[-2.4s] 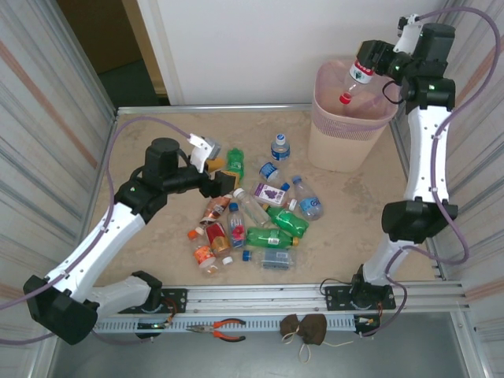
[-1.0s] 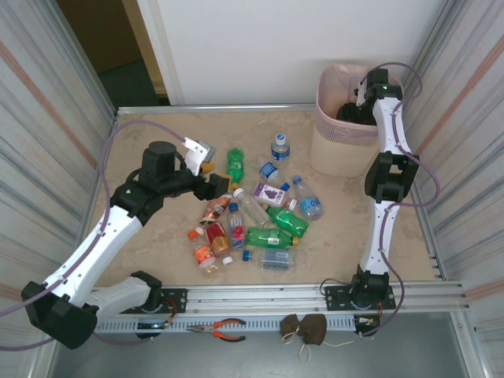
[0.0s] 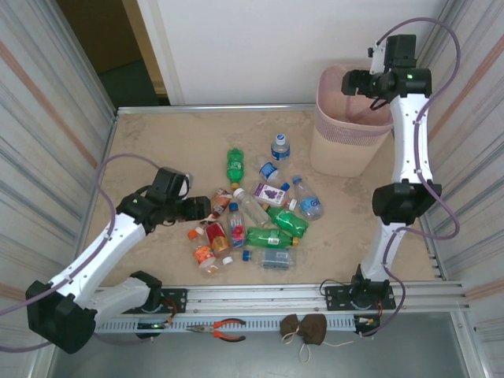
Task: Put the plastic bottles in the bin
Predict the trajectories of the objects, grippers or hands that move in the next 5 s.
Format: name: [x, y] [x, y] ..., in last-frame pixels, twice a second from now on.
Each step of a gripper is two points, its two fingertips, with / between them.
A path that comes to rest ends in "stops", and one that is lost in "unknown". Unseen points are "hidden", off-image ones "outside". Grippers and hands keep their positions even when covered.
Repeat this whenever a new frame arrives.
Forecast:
clear bottle with orange label: [203, 254] [203, 254] [203, 254] [202, 250] [201, 246] [206, 212] [226, 189] [238, 181] [242, 180] [275, 147] [315, 104]
robot's left gripper: [188, 210]/[208, 208] [181, 236]/[193, 225] [190, 237]/[200, 226] [193, 235]/[199, 229] [189, 223]/[194, 219] [197, 186]/[201, 184] [221, 153]/[223, 156] [237, 146]/[239, 150] [241, 147]/[242, 151] [236, 139]/[241, 152] [225, 140]/[234, 152]
robot's right gripper: [348, 86]/[373, 88] [334, 98]/[361, 97] [337, 99]/[364, 98] [337, 101]/[365, 100] [337, 103]/[365, 101] [308, 123]/[330, 120] [258, 154]/[270, 137] [240, 175]/[247, 154] [235, 176]/[240, 160] [238, 171]/[243, 157] [301, 101]/[313, 96]

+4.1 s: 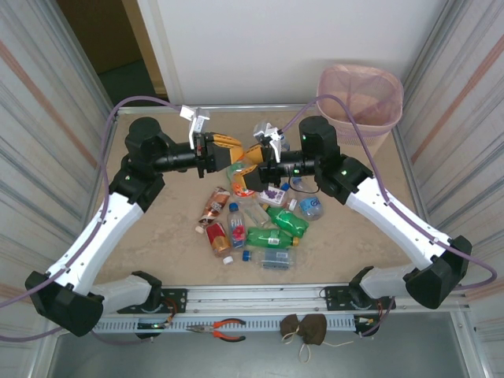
clear bottle with orange label: [243, 180] [283, 138] [323, 96] [344, 87] [338, 111] hidden hidden hidden hidden hidden hidden
robot's left gripper: [240, 146]/[242, 151] [232, 138]/[239, 151] [225, 141]/[235, 153] [224, 143]/[234, 155] [224, 147]/[234, 157] [223, 150]/[234, 160] [221, 151]/[232, 160] [219, 161]/[232, 167] [222, 172]/[235, 176] [254, 145]/[268, 150] [272, 133]/[286, 140]
robot's right gripper: [236, 176]/[240, 161] [243, 165]/[249, 151] [316, 87]/[329, 83] [348, 67]/[360, 71] [327, 105]/[339, 108] [325, 128]/[338, 130] [324, 130]/[342, 134] [333, 111]/[353, 115] [343, 94]/[366, 97] [351, 100]/[377, 101] [364, 106]/[391, 109]

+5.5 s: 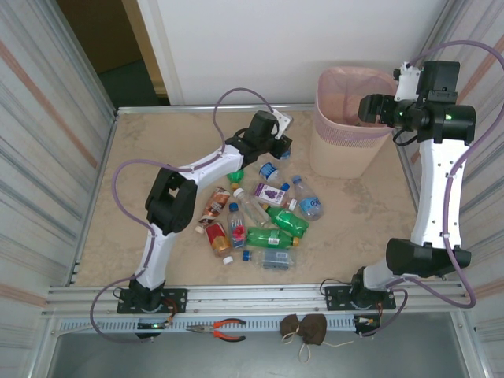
water bottle with blue label: [281, 150] [286, 138] [285, 143] [277, 163] [278, 160] [296, 139] [313, 118] hidden hidden hidden hidden
robot's left gripper: [282, 137]/[288, 141] [284, 125]/[291, 129] [281, 125]/[286, 131] [274, 144]/[277, 151] [273, 148]/[276, 155] [269, 145]/[275, 156] [235, 133]/[246, 146] [230, 142]/[242, 153] [227, 150]/[238, 159] [225, 158]/[237, 166] [222, 161]/[234, 169]
robot's right gripper: [365, 108]/[392, 111] [362, 117]/[390, 119] [316, 148]/[337, 133] [278, 174]/[291, 146] [269, 177]/[276, 156] [269, 174]/[275, 156] [291, 137]/[302, 125] [347, 71]/[363, 70] [345, 109]/[359, 113] [335, 137]/[349, 141] [332, 136]/[354, 141]

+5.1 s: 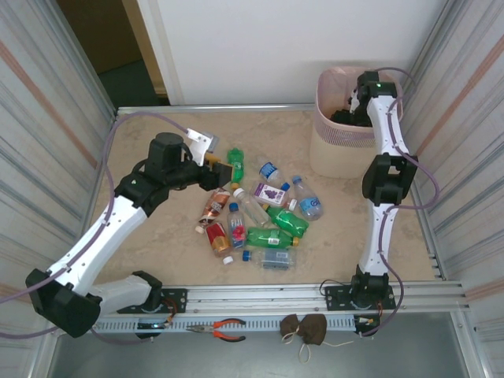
green soda bottle: [235, 167] [235, 167] [235, 167] [235, 167] [235, 166] [235, 159] [237, 152] [245, 145] [253, 138] [259, 132] [261, 132]
robot's left gripper: [221, 163]/[234, 170] [224, 165]/[238, 171] [228, 155]/[244, 158] [226, 164]/[245, 165] [226, 171]/[245, 172] [228, 176]/[242, 176] [232, 152]/[247, 154] [244, 131]/[255, 136] [260, 134]/[265, 148] [265, 140]/[270, 155] [264, 140]/[270, 155]
robot's right gripper: [333, 133]/[355, 138] [345, 106]/[369, 111] [357, 104]/[384, 109] [364, 118]/[393, 124] [362, 121]/[389, 128] [364, 120]/[391, 127] [357, 124]/[381, 131] [337, 114]/[355, 117] [280, 124]/[294, 111] [260, 117]/[270, 108] [260, 116]/[269, 110]

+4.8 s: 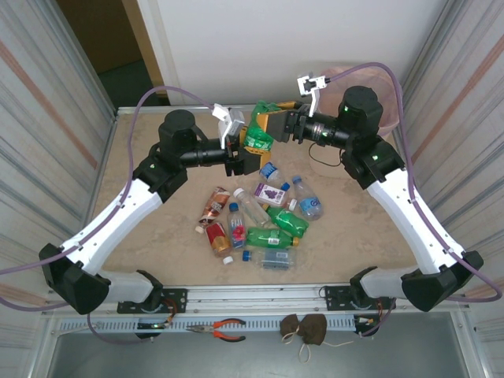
green soda bottle: [259, 132] [265, 131] [323, 92] [358, 94] [365, 112] [363, 121] [361, 128] stops
brown coffee bottle: [214, 208] [214, 208] [214, 208] [214, 208] [214, 208] [214, 208] [214, 208] [214, 208] [214, 208] [213, 207] [209, 199]
robot's left gripper: [264, 140]/[270, 155] [261, 138]/[269, 157] [248, 146]/[257, 167] [239, 148]/[250, 167] [234, 150]/[246, 167] [233, 151]/[245, 167] [227, 151]/[241, 166] [217, 167]/[234, 175] [206, 194]/[221, 199] [202, 209]/[220, 213] [203, 195]/[217, 197]
robot's right gripper: [260, 116]/[269, 110] [267, 112]/[275, 107] [325, 68]/[339, 69] [359, 69]/[378, 70] [362, 104]/[379, 105] [352, 125]/[369, 126] [346, 129]/[370, 131] [354, 104]/[380, 106] [352, 97]/[380, 100] [348, 109]/[375, 111] [349, 107]/[376, 110]

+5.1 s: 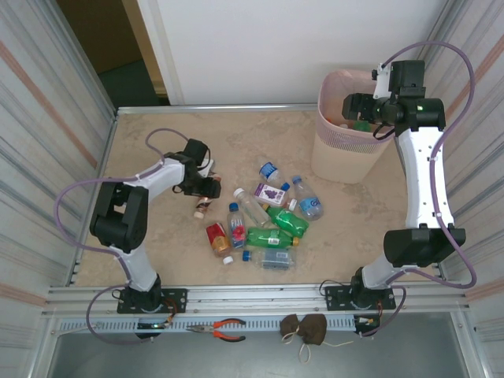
brown coffee bottle: [207, 195] [209, 194] [210, 191] [210, 186] [210, 181] [226, 170] [250, 157] [257, 152] [260, 150] [278, 139] [312, 121]
robot's left gripper: [201, 193]/[216, 195] [195, 204]/[211, 206] [197, 214]/[208, 215] [198, 217]/[210, 218] [200, 215]/[209, 217] [222, 184]/[228, 185] [250, 183]/[254, 188] [252, 183]/[256, 188] [251, 182]/[257, 188] [245, 174]/[254, 186] [241, 175]/[251, 187]
robot's right gripper: [349, 108]/[376, 110] [345, 109]/[372, 111] [346, 111]/[373, 113] [346, 113]/[373, 114] [346, 114]/[372, 116] [316, 111]/[337, 115] [261, 122]/[278, 121] [251, 131]/[265, 131] [253, 129]/[263, 130] [288, 106]/[299, 110] [374, 54]/[387, 61]

